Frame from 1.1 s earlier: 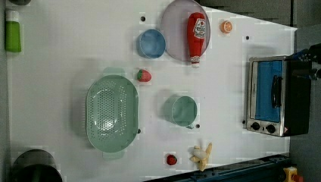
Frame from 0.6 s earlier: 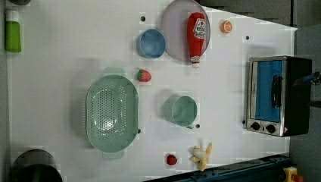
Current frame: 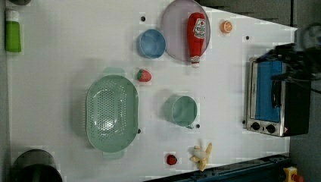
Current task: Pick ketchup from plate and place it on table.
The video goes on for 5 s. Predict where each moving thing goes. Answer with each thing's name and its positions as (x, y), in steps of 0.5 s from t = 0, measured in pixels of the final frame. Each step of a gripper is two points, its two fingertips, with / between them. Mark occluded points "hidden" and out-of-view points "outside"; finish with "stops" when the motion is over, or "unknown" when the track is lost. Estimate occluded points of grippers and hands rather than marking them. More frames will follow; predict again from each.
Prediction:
red ketchup bottle: (196, 38) (196, 38) (196, 38) (196, 38) (196, 38) (197, 35) (202, 39) (230, 47) (282, 50) (263, 83) (229, 100)
black robot gripper: (256, 60)/(271, 78) (219, 63)/(236, 72) (204, 53)/(220, 59) (193, 40)/(208, 46) (184, 41)/(202, 47) (187, 35)/(202, 39) (192, 37)/(206, 41) (220, 45)/(236, 50) (271, 45)/(289, 54) (253, 80)/(270, 87) (219, 97)/(235, 102)

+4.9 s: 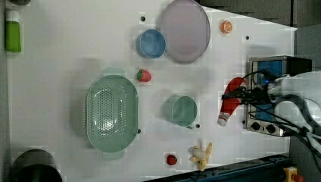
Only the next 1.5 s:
red ketchup bottle: (232, 100) (220, 100) (208, 100) (208, 100)
black robot gripper: (222, 98)/(238, 103) (211, 97)/(226, 102) (222, 86)/(237, 95) (261, 66)/(276, 84)

